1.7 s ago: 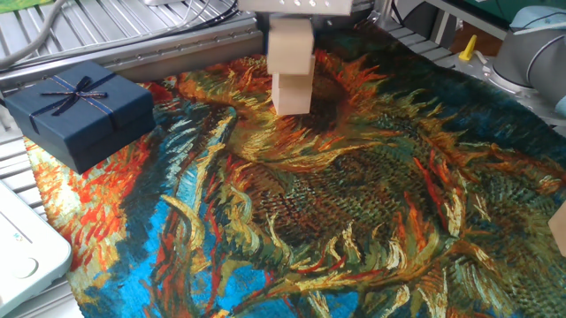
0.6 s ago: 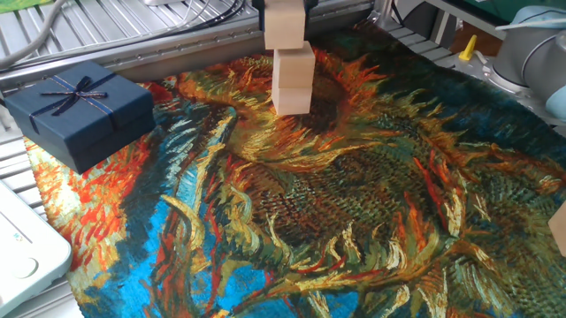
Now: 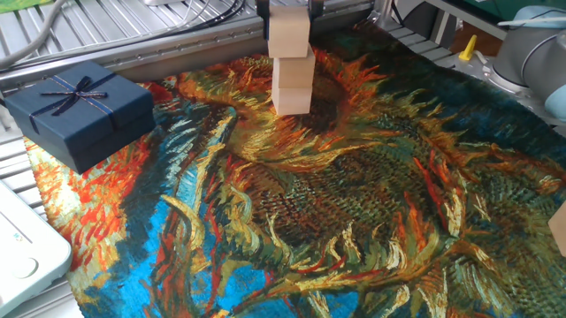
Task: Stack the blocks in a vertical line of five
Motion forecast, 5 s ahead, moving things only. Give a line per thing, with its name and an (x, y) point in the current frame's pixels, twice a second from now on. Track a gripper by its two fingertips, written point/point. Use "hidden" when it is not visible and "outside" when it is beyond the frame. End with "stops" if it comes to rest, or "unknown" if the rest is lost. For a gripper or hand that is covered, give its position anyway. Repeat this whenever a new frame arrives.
light wooden cube block: (289, 32) (290, 30) (291, 29) (292, 34) (291, 30) (286, 17) (286, 17) (290, 22) stops
robot gripper: (268, 38)/(310, 35) (269, 36)/(311, 33) (270, 35)/(313, 33) (270, 40)/(314, 38) (268, 37)/(312, 35) (264, 24)/(308, 22) (264, 24)/(307, 22) (268, 30)/(310, 27) stops

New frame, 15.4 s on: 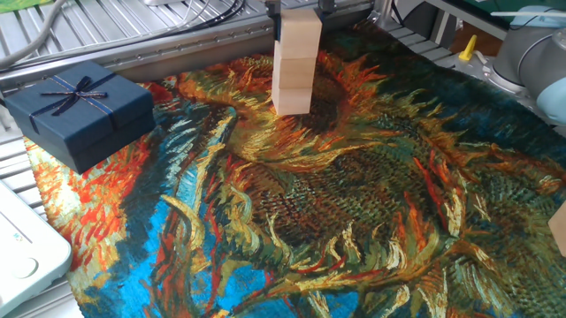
robot gripper: (277, 40)/(320, 36) (276, 38)/(320, 35) (275, 36)/(319, 34) (272, 32)/(320, 30) (266, 29)/(325, 26) (273, 28)/(325, 25) (275, 27)/(324, 25) (276, 28)/(320, 25) (274, 30)/(317, 27) stops

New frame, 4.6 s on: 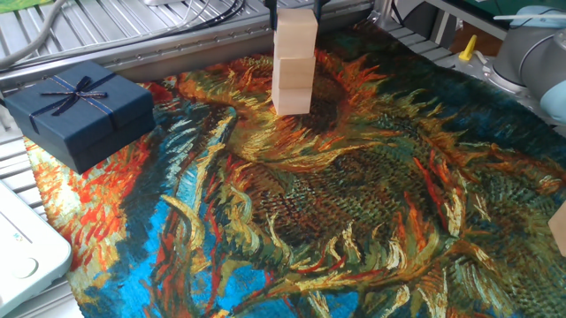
robot gripper: (273, 33)/(317, 30) (275, 33)/(318, 30) (276, 33)/(320, 30) (273, 32)/(324, 30) (270, 31)/(328, 28) (268, 29)/(327, 27) (267, 28)/(326, 26) (265, 28)/(325, 26) (267, 31)/(327, 29) (273, 36)/(334, 33) (277, 38)/(336, 32)

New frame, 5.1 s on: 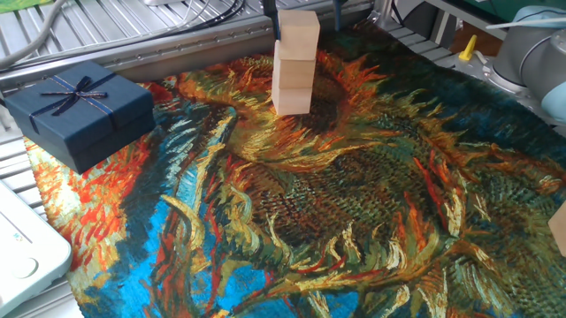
robot gripper: (278, 39)/(337, 32) (277, 38)/(336, 31) (276, 38)/(335, 31) (270, 36)/(329, 30) (268, 35)/(328, 30) (266, 33)/(325, 29) (267, 33)/(326, 29) (267, 34)/(326, 32) (268, 36)/(326, 34) (269, 36)/(327, 34) (271, 34)/(330, 31)

